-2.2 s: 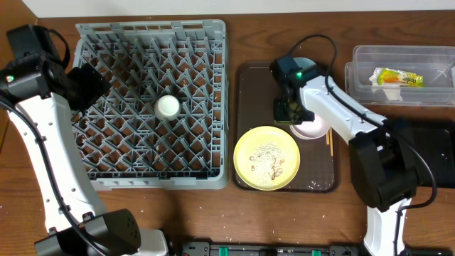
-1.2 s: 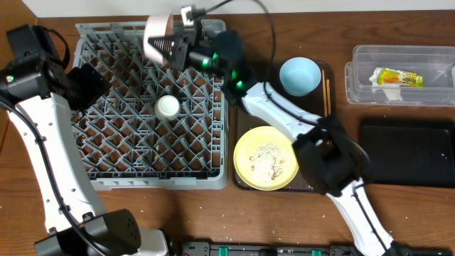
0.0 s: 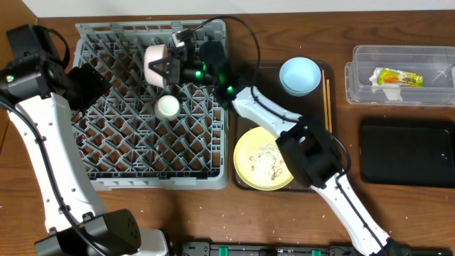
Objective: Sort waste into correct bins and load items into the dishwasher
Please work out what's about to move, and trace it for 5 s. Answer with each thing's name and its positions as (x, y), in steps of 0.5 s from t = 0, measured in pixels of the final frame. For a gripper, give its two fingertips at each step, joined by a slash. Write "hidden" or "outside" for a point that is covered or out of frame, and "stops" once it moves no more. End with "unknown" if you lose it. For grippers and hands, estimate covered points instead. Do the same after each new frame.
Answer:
pink bowl: (156, 65) (167, 65) (181, 68) (178, 70) (181, 71) (184, 74) stops
light blue bowl: (300, 76) (300, 76) (300, 76) (300, 76) (300, 76) (300, 76) hidden hidden hidden (299, 85) (221, 82)
right gripper: (148, 64)/(150, 68) (174, 45)/(180, 53) (213, 11)/(229, 30) (194, 28)/(208, 47) (167, 63)/(177, 77) (193, 60)/(199, 71) (232, 55)/(240, 62) (261, 77)/(272, 80) (278, 92)/(289, 91) (277, 93)/(284, 92) (201, 85)/(206, 86)

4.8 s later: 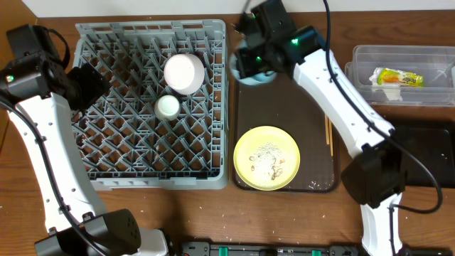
light blue bowl: (253, 63) (172, 110) (140, 140) (135, 156) (138, 162) (155, 154) (172, 155) stops
right gripper: (233, 68)/(237, 68) (154, 109)/(158, 112) (122, 131)/(127, 135) (117, 143)/(121, 148) (118, 146)/(123, 150) (134, 130)/(142, 135) (155, 108)/(157, 121) (164, 113)/(166, 127) (165, 134)/(171, 146) (166, 149)/(175, 159) (190, 127)/(196, 135)

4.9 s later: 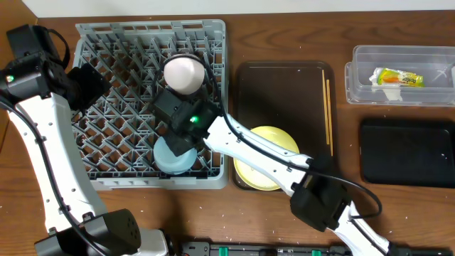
wooden chopstick: (326, 107) (326, 107) (326, 107) (326, 107) (326, 107) (326, 107) (326, 107) (325, 107) (318, 107) (276, 83) (223, 81)
right gripper: (171, 148)/(178, 154) (267, 44)/(268, 58) (277, 62)/(281, 71) (287, 79)/(294, 84) (296, 97)/(307, 97) (305, 106)/(317, 106) (314, 111)/(325, 111) (319, 113)/(327, 113) (316, 114)/(321, 114) (275, 89)/(279, 89) (223, 90)/(227, 90)

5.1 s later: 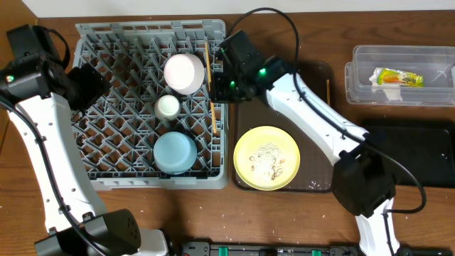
wooden chopstick: (210, 85) (215, 102) stops
wooden chopstick: (330, 118) (330, 118) (330, 118) (330, 118) (330, 118) (330, 118) (326, 118) (314, 119) (259, 71) (213, 99) (212, 109)
right gripper: (210, 97)/(214, 97) (211, 98)/(220, 98) (269, 83)/(285, 84) (299, 106)/(324, 106) (307, 117)/(332, 116) (307, 119)/(332, 117) (308, 119)/(328, 118) (311, 118)/(316, 118) (257, 69)/(262, 70) (210, 93)/(215, 95) (243, 110)/(254, 111)

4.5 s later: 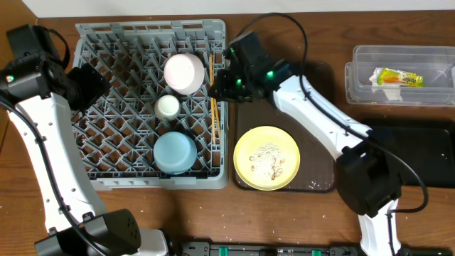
wooden chopstick: (213, 99) (212, 109) (211, 119) stops
yellow plate: (267, 158) (267, 158) (267, 158) (270, 155) (283, 145) (288, 141) (288, 141) (288, 141) (289, 142) (289, 139) (302, 138)
rice and food scraps: (267, 161) (267, 161) (267, 161) (270, 158) (283, 148) (287, 144) (287, 144) (287, 144) (288, 145) hidden hidden
right gripper: (210, 93)/(215, 95) (243, 110)/(254, 111) (276, 127)/(293, 128) (290, 138)/(304, 135) (302, 127)/(315, 127) (296, 116)/(311, 114) (239, 156)/(255, 151) (254, 163)/(266, 154) (256, 160)/(265, 154) (259, 155)/(264, 150) (269, 150)/(274, 145)

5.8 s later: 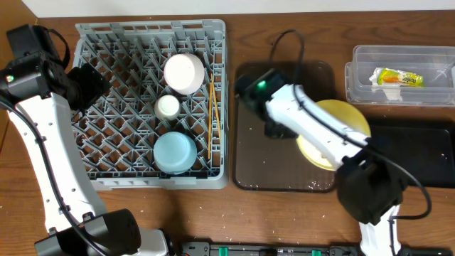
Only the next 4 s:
yellow plate: (333, 135) (381, 131) (400, 134) (409, 135) (416, 135) (422, 135) (423, 131) (417, 130) (412, 130)
rice and food scraps: (332, 139) (380, 138) (400, 143) (408, 149) (412, 154) (417, 159) stops
right gripper: (296, 134)/(300, 129) (362, 114)/(367, 110) (389, 110)/(394, 107) (402, 108)/(407, 107) (412, 106)/(417, 107) (422, 104)/(427, 107) (427, 101)/(431, 105) (422, 99)/(427, 104) (426, 101)/(430, 106)

